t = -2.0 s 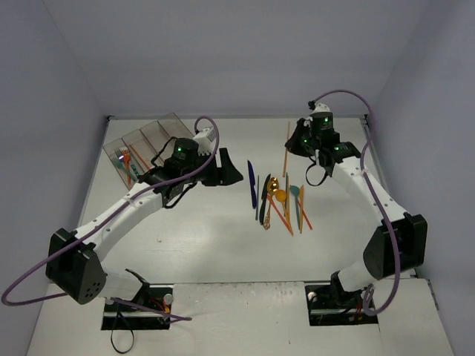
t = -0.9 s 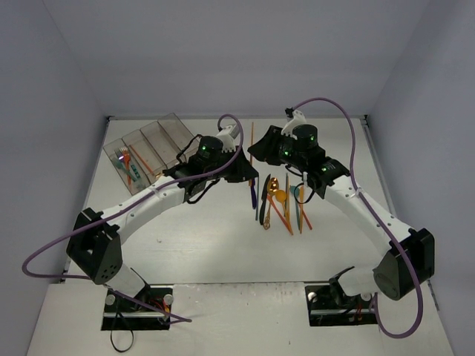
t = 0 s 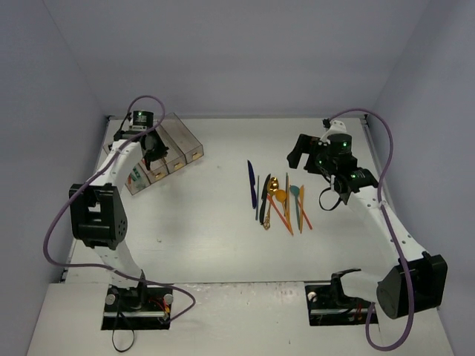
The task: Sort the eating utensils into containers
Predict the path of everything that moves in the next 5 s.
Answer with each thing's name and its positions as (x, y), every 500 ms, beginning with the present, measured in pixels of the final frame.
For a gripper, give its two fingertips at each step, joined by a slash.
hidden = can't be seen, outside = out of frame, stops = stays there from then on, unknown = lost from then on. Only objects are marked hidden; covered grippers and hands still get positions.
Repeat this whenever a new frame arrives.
red-orange chopstick: (303, 210) (303, 210) (303, 210) (303, 210) (303, 210) (304, 210) (305, 210) (305, 210) (310, 205) (310, 191) (294, 164)
robot's left gripper: (162, 157)/(165, 155) (145, 167)/(155, 162) (142, 152)/(163, 144) (157, 173)/(182, 170) (163, 185)/(187, 183) (165, 186)/(189, 184) (167, 188)/(191, 186) (167, 188)/(191, 186) (168, 188)/(192, 187) (168, 188)/(192, 187) (199, 182)/(221, 184)
robot's right gripper: (289, 157)/(315, 161) (294, 166)/(321, 168) (293, 181)/(317, 183) (293, 201)/(312, 204) (300, 209)/(309, 211) (307, 216)/(314, 218) (308, 212)/(317, 214) (308, 216)/(316, 217) (309, 213)/(311, 213) (308, 204)/(310, 204) (293, 165)/(295, 165)

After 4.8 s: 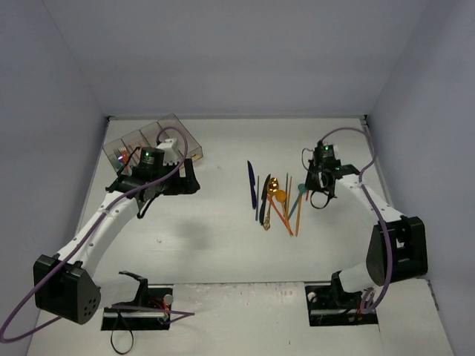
red-orange chopstick: (310, 176) (277, 151) (265, 147) (261, 147) (244, 149) (226, 151) (189, 148) (160, 155) (139, 160) stops
robot's left gripper: (176, 187)/(199, 186) (224, 176)/(245, 180) (240, 172)/(261, 177) (250, 171)/(261, 173) (256, 170)/(258, 171) (248, 171)/(251, 172) (179, 167)/(182, 166) (142, 160)/(145, 158) (141, 166)/(148, 162) (200, 164)/(209, 162) (241, 198)/(250, 199)
robot's right gripper: (308, 186)/(309, 187) (273, 162)/(275, 163) (261, 159)/(263, 159) (257, 160)/(258, 160) (255, 163)/(257, 164) (253, 158)/(267, 163) (285, 162)/(308, 170) (287, 170)/(311, 176) (288, 171)/(312, 177) (290, 172)/(314, 177) (291, 175)/(316, 181)

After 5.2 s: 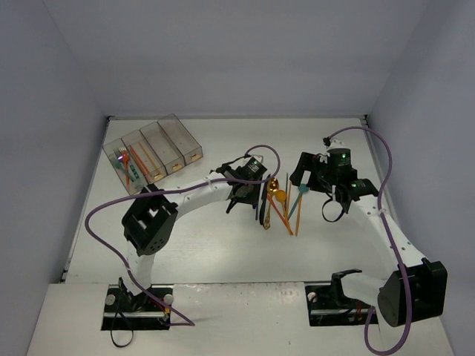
gray-blue chopstick: (258, 198) (258, 198) (258, 198) (259, 198) (224, 184) (187, 170) (150, 155) (150, 157) (151, 157) hidden hidden
robot's left gripper: (246, 201)/(254, 202) (251, 209)/(258, 211) (253, 212)/(259, 213) (254, 213)/(257, 214) (242, 195)/(245, 195) (168, 161)/(172, 160) (148, 160)/(151, 159) (144, 161)/(153, 157) (154, 154)/(166, 151) (168, 180)/(180, 179) (166, 180)/(182, 180)
robot's right gripper: (291, 177)/(316, 182) (293, 180)/(317, 185) (293, 181)/(317, 186) (293, 181)/(318, 186) (294, 181)/(319, 186) (294, 181)/(319, 186) (295, 180)/(320, 186) (295, 182)/(320, 187) (286, 189)/(302, 190) (289, 186)/(294, 187) (290, 188)/(294, 189)

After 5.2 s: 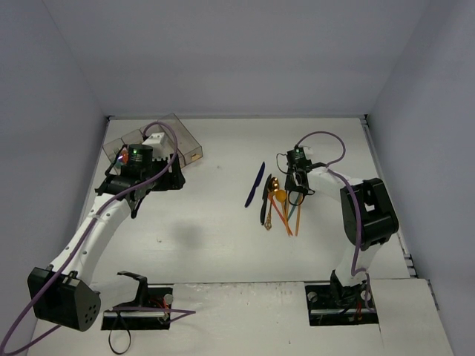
light orange chopstick: (289, 199) (289, 198) (286, 184) (274, 165) (260, 166) (257, 164) (213, 158) (147, 152) (141, 158) hidden hidden
robot's left gripper: (165, 181)/(185, 180) (168, 181)/(190, 180) (179, 179)/(205, 180) (215, 177)/(239, 181) (251, 177)/(270, 182) (260, 182)/(263, 182) (220, 172)/(223, 172) (151, 153)/(154, 152) (141, 163)/(156, 155) (145, 158)/(172, 149) (152, 177)/(181, 173)
robot's right gripper: (290, 189)/(293, 189) (289, 189)/(292, 189) (293, 181)/(295, 181) (270, 155)/(272, 155) (260, 150)/(262, 151) (258, 151)/(264, 153) (269, 150)/(289, 156) (287, 159)/(312, 165) (288, 163)/(313, 169) (282, 175)/(305, 179) (281, 184)/(294, 186)

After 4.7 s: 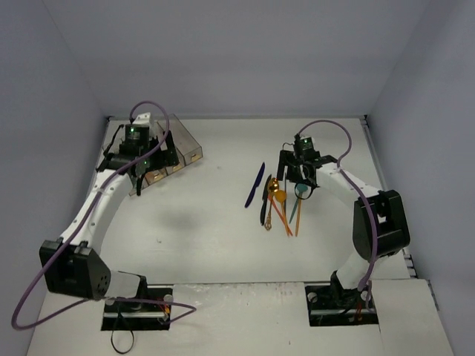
gray-blue chopstick: (286, 194) (286, 194) (286, 189) (287, 171) (270, 161) (260, 159) (258, 159) (233, 157) (174, 154) hidden hidden
robot's left gripper: (148, 164)/(177, 157) (153, 177)/(181, 173) (155, 180)/(184, 177) (175, 179)/(202, 179) (222, 177)/(247, 179) (245, 177)/(267, 180) (259, 180)/(261, 180) (248, 177)/(251, 177) (184, 169)/(187, 168) (144, 158)/(147, 157) (136, 165)/(154, 155)
robot's right gripper: (279, 178)/(299, 180) (284, 185)/(292, 185) (285, 186)/(286, 186) (289, 176)/(291, 176) (272, 145)/(274, 146) (261, 148)/(262, 148) (259, 147)/(261, 148) (252, 149)/(274, 153) (290, 149)/(314, 155) (294, 158)/(319, 163) (296, 159)/(322, 164)

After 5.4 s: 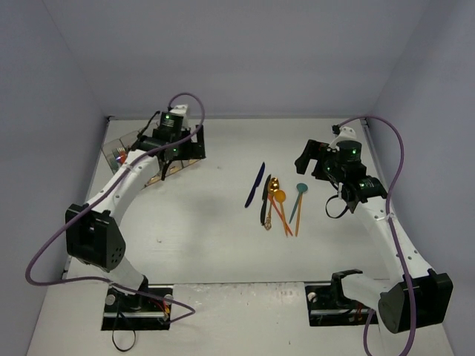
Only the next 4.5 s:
dark blue knife: (255, 185) (255, 185) (255, 185) (253, 184) (240, 197) (224, 215) (224, 215) (217, 206) (191, 174) (166, 144)
robot's left gripper: (176, 154)/(203, 153) (222, 171)/(245, 179) (243, 179)/(259, 186) (246, 184)/(257, 189) (243, 192)/(247, 193) (221, 215)/(226, 217) (221, 215)/(228, 218) (221, 215)/(225, 216) (211, 197)/(215, 198) (165, 144)/(170, 142)
robot's right gripper: (297, 161)/(323, 166) (296, 169)/(322, 174) (298, 174)/(324, 179) stops

